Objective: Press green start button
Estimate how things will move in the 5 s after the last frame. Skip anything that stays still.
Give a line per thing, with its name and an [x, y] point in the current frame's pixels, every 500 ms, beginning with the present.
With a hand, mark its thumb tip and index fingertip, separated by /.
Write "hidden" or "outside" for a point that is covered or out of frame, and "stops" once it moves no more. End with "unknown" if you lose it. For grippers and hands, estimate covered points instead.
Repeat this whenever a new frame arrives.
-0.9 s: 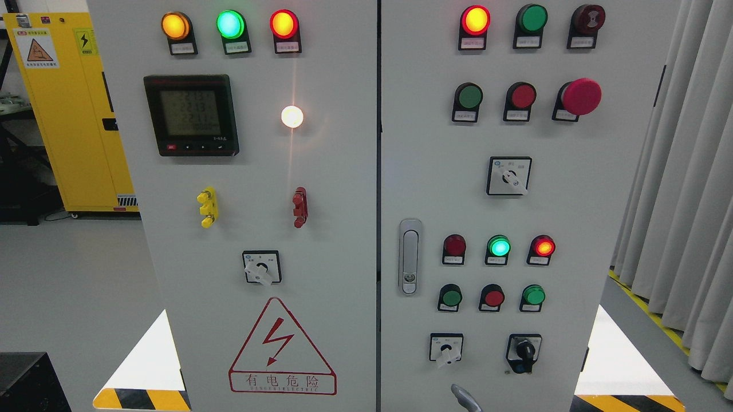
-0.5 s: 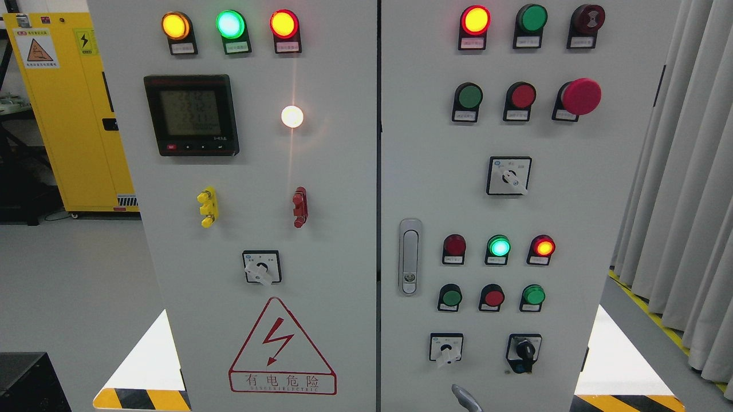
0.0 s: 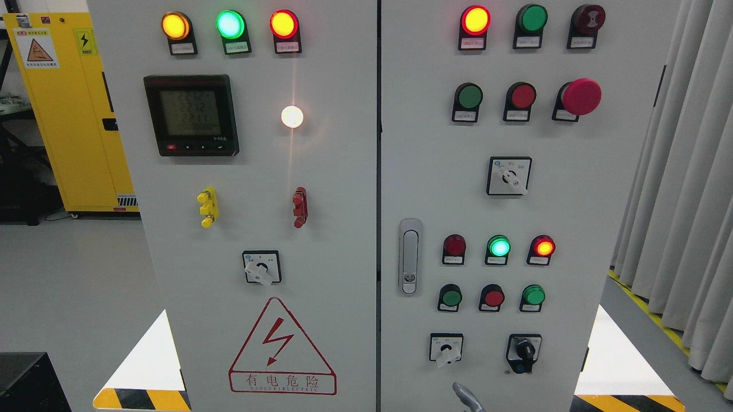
robot hand: [460, 411]/[455, 385] [459, 411]/[459, 354] [451, 400]/[454, 332] [438, 379]/[442, 316] [439, 370]/[442, 309] [443, 364]/[445, 306] [447, 357]/[448, 302] [448, 354]/[450, 300] stops

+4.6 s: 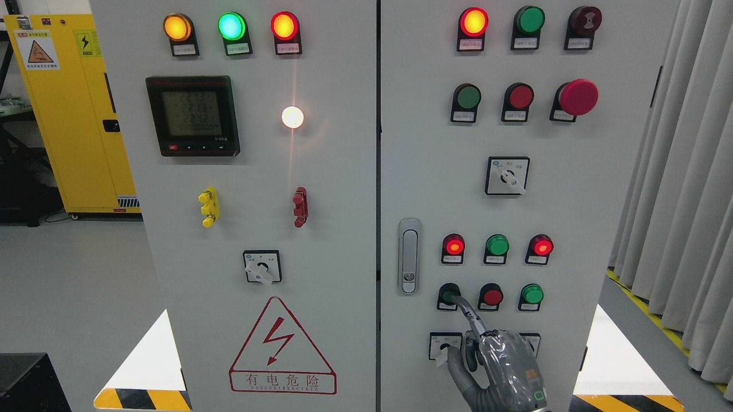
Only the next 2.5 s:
robot hand: [450, 348]/[451, 296] [453, 351]/[454, 299] [455, 355]/[457, 301] [459, 364]/[460, 309] [465, 380]/[463, 325] [470, 393]/[466, 339]

